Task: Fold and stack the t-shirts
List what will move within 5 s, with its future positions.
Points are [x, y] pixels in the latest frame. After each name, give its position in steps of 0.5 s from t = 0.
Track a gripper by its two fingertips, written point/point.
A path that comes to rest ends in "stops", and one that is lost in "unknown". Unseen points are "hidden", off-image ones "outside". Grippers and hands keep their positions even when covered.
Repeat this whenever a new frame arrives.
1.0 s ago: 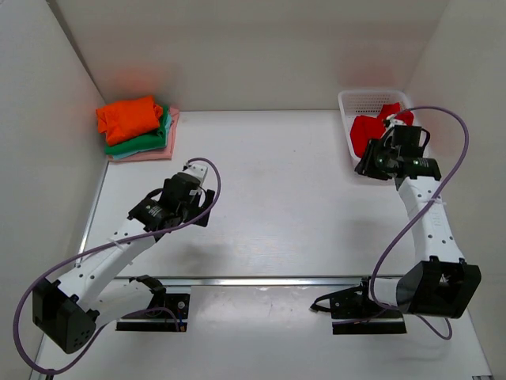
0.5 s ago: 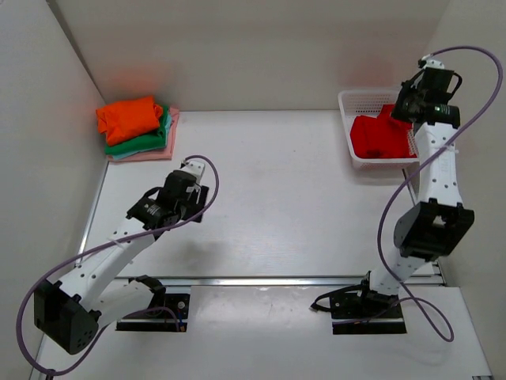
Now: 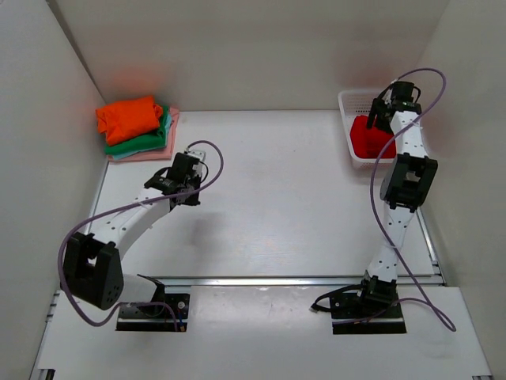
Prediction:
red t-shirt: [380, 134] [380, 134] [377, 131] [352, 81] [294, 150] [268, 181] [268, 178] [268, 174] [252, 173] [239, 177] [229, 180]
robot's left gripper: [190, 198]/[194, 198] [189, 193]/[193, 193] [193, 189]/[196, 189] [191, 189]/[192, 189] [192, 137]/[195, 137] [210, 214]/[219, 214] [231, 215]/[238, 213] [231, 204]/[231, 204] [212, 148]/[212, 148] [205, 169]/[205, 169] [197, 173]/[197, 173]
robot's right gripper: [369, 129]/[388, 133] [372, 143]/[376, 144] [386, 103]/[388, 103] [352, 22]/[355, 21] [309, 99]/[313, 99] [297, 171]/[306, 171] [296, 189]/[312, 188] [306, 183]/[308, 183] [316, 157]/[324, 156] [272, 199]/[288, 201] [258, 192]/[259, 193]

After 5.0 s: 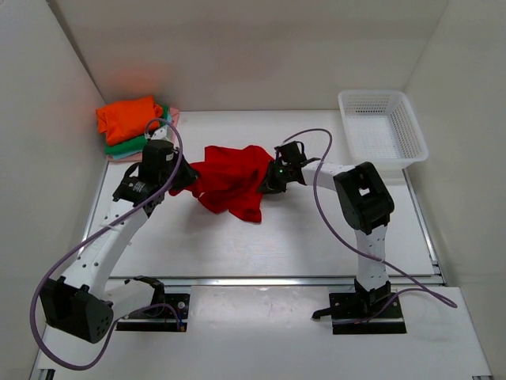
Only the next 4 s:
red t-shirt: [229, 180] [243, 184] [257, 188] [270, 192] [271, 193] [270, 194] [267, 185] [261, 159] [255, 135]
robot's left gripper: [197, 173]/[197, 173] [188, 147]/[188, 147] [150, 121]/[150, 121] [181, 166]/[181, 166] [174, 183]/[181, 178] [183, 209]/[189, 206] [184, 209]/[194, 205] [191, 194]/[191, 194] [174, 108]/[174, 108]
robot's right gripper: [258, 192]/[259, 193] [297, 157]/[299, 158] [350, 141]/[353, 140] [315, 151]/[319, 151] [312, 173]/[327, 173] [313, 219]/[328, 219] [306, 234]/[320, 235] [310, 224]/[313, 224] [344, 106]/[347, 106]

